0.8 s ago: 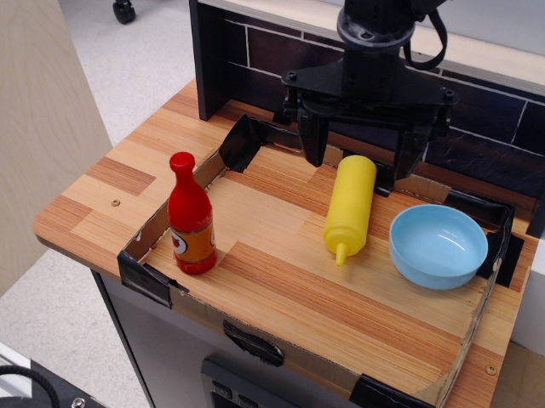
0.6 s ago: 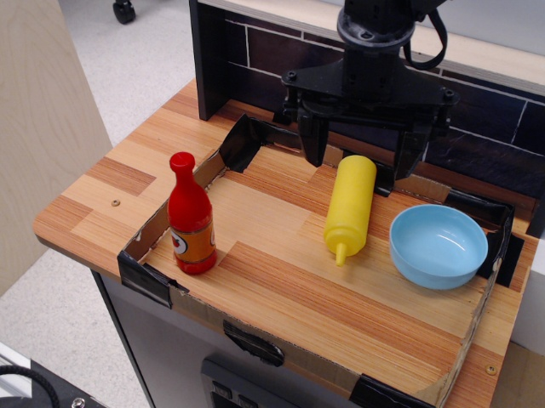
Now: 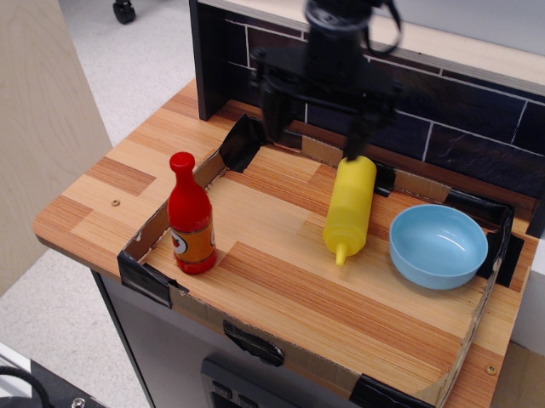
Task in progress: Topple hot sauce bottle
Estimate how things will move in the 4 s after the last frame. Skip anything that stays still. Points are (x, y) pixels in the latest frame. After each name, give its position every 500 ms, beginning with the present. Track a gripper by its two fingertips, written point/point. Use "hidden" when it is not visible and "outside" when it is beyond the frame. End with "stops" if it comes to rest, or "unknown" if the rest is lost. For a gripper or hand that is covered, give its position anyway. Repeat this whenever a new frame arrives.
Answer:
red hot sauce bottle: (191, 221) (191, 221) (191, 221) (191, 221) (194, 226) (197, 232) (215, 241) (226, 247) (233, 238)
black robot gripper: (273, 140)/(352, 160) (210, 131)/(281, 154) (173, 143)/(241, 170) (137, 156)/(200, 186) (144, 169)/(196, 194) (162, 182)/(201, 199) (193, 192)/(229, 201) (216, 195)/(249, 204) (230, 189)/(261, 196)

